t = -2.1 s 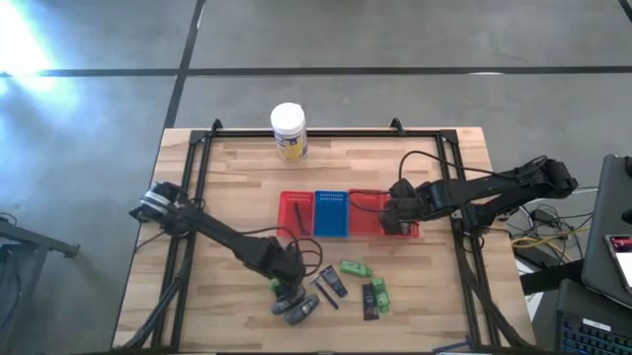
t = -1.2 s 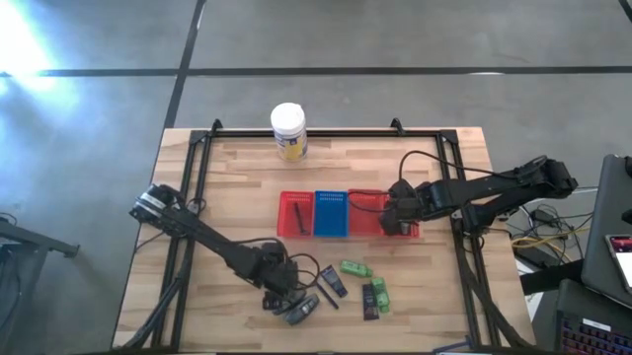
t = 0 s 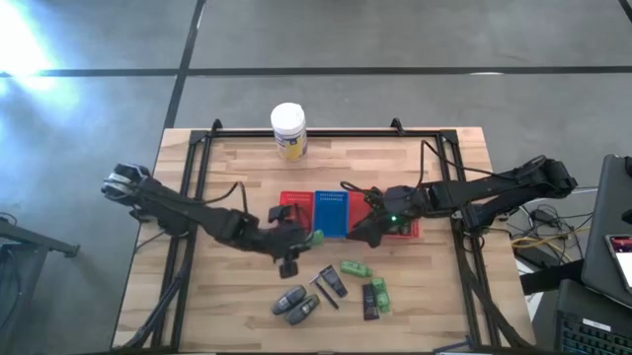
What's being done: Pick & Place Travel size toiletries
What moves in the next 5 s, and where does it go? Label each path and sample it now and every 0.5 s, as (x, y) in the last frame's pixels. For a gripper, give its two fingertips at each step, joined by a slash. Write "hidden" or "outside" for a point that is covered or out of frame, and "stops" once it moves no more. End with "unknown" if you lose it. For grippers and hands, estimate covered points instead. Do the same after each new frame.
green bottle: (311, 239) (327, 235) (343, 231) (348, 229) (350, 227) (361, 218) (369, 211) hidden hidden hidden (359, 214)
robot's left gripper: (308, 237)/(310, 247) (327, 229)/(328, 239) (339, 227)/(340, 237) (342, 226)/(343, 237) (341, 226)/(343, 238) (321, 227)/(325, 245) (314, 227)/(319, 245) (312, 227)/(317, 244) stops
robot's right gripper: (345, 237)/(352, 229) (344, 236)/(353, 229) (345, 235)/(353, 229) (346, 234)/(352, 230) (347, 229)/(350, 227) (363, 222)/(368, 219) (370, 215)/(374, 211) (366, 214)/(367, 209) (360, 219)/(361, 211) (359, 210)/(362, 198) (364, 215)/(368, 198)

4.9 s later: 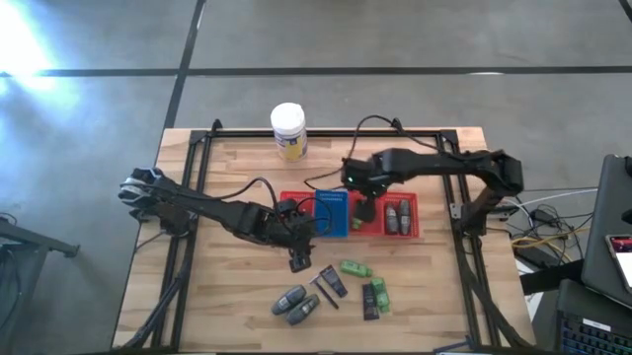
green bottle: (380, 295) (380, 295) (380, 295) (380, 295) (381, 297) (385, 299) (383, 289) (370, 241) (371, 215) stops
robot's left gripper: (309, 227)/(314, 245) (306, 229)/(310, 246) (299, 229)/(299, 247) (297, 217)/(296, 235) (295, 205)/(294, 223) (291, 208)/(290, 226) (290, 208)/(289, 226) (288, 204)/(287, 222) stops
robot's right gripper: (360, 207)/(364, 191) (386, 255)/(396, 241) (385, 281)/(399, 273) (375, 291)/(391, 282) (377, 291)/(391, 285) (376, 291)/(390, 286) (376, 286)/(385, 282) (366, 219)/(375, 218) (364, 204)/(374, 202) (356, 207)/(370, 203) (365, 265)/(373, 251)

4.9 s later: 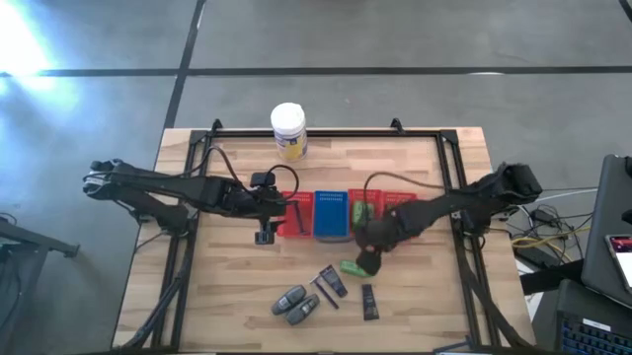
green bottle: (355, 268) (355, 268) hidden (350, 271) (350, 273) (351, 273) (351, 273) (353, 265) (361, 222) (362, 213) (363, 212)
robot's left gripper: (286, 200)/(286, 219) (285, 202)/(286, 220) (284, 204)/(285, 222) (283, 204)/(284, 222) (283, 204)/(283, 222) (283, 204)/(283, 222) (283, 204)/(283, 222) (283, 204)/(283, 222) (284, 204)/(285, 222) (297, 205)/(297, 223) (320, 232)/(314, 250)
robot's right gripper: (364, 259)/(372, 245) (363, 275)/(369, 261) (355, 278)/(362, 259) (352, 271)/(356, 259) (357, 245)/(360, 240) (348, 279)/(359, 263) (345, 277)/(359, 265) (350, 271)/(355, 266) (357, 215)/(365, 214) (359, 209)/(372, 208) (366, 204)/(384, 201)

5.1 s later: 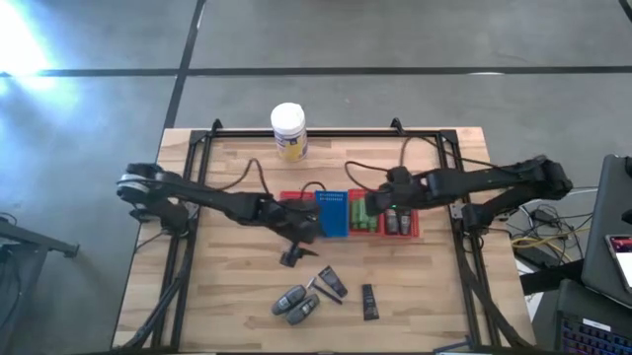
dark toiletry tube: (334, 281) (334, 281) hidden hidden hidden hidden (332, 207) (334, 212) stops
robot's left gripper: (326, 238)/(319, 255) (342, 274)/(331, 289) (351, 287)/(340, 301) (349, 288)/(340, 299) (345, 274)/(340, 282) (331, 198)/(335, 204) (334, 196)/(339, 199) (332, 193)/(341, 197) (331, 213)/(336, 224) (306, 220)/(308, 233) (285, 220)/(286, 232)
robot's right gripper: (370, 202)/(389, 199) (382, 201)/(401, 196) (384, 202)/(402, 197) (385, 202)/(401, 197) (385, 202)/(399, 198) (385, 201)/(399, 198) (384, 203)/(400, 199) (380, 206)/(398, 202) (374, 263)/(393, 255) (361, 313)/(383, 306) (358, 311)/(377, 305)

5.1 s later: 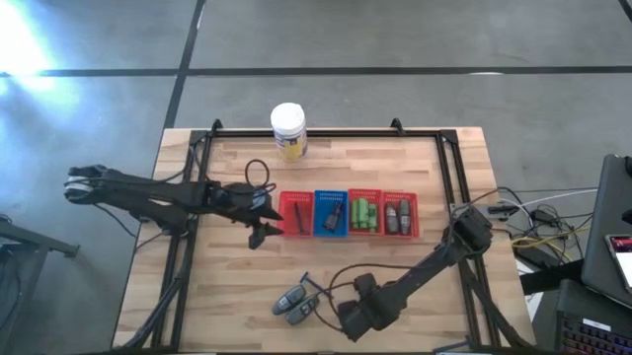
dark toiletry tube: hidden hidden hidden (336, 275) (336, 276) (335, 276) (333, 274) (332, 271) (332, 263) (331, 233) (328, 212)
robot's left gripper: (283, 219)/(284, 231) (281, 223)/(280, 237) (291, 242)/(282, 256) (325, 247)/(315, 260) (335, 260)/(325, 272) (337, 268)/(326, 280) (335, 272)/(326, 282) (333, 273)/(326, 280) (334, 260)/(329, 267) (327, 216)/(326, 226) (320, 207)/(315, 215)
robot's right gripper: (358, 310)/(376, 304) (361, 305)/(367, 302) (343, 296)/(345, 294) (340, 292)/(342, 290) (341, 292)/(342, 290) (340, 291)/(341, 289) (338, 289)/(340, 287) (335, 288)/(338, 284) (338, 281)/(347, 270) (362, 254)/(380, 242) (368, 256)/(387, 245)

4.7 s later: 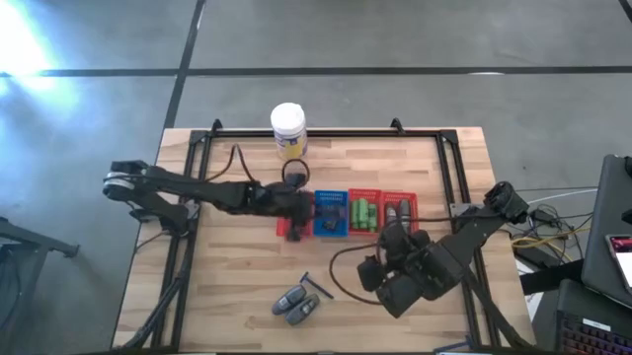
robot's left gripper: (321, 205)/(320, 214) (321, 203)/(316, 210) (323, 204)/(318, 211) (322, 191)/(317, 202) (298, 198)/(297, 213) (277, 228)/(274, 242) (267, 239)/(263, 252) (265, 233)/(261, 247) stops
robot's right gripper: (367, 256)/(387, 245) (368, 256)/(386, 246) (368, 256)/(384, 247) (369, 256)/(384, 248) (368, 255)/(384, 246) (371, 263)/(387, 258) (350, 278)/(365, 272) (330, 271)/(346, 264) (320, 260)/(335, 245) (315, 262)/(332, 246) (305, 271)/(322, 256)

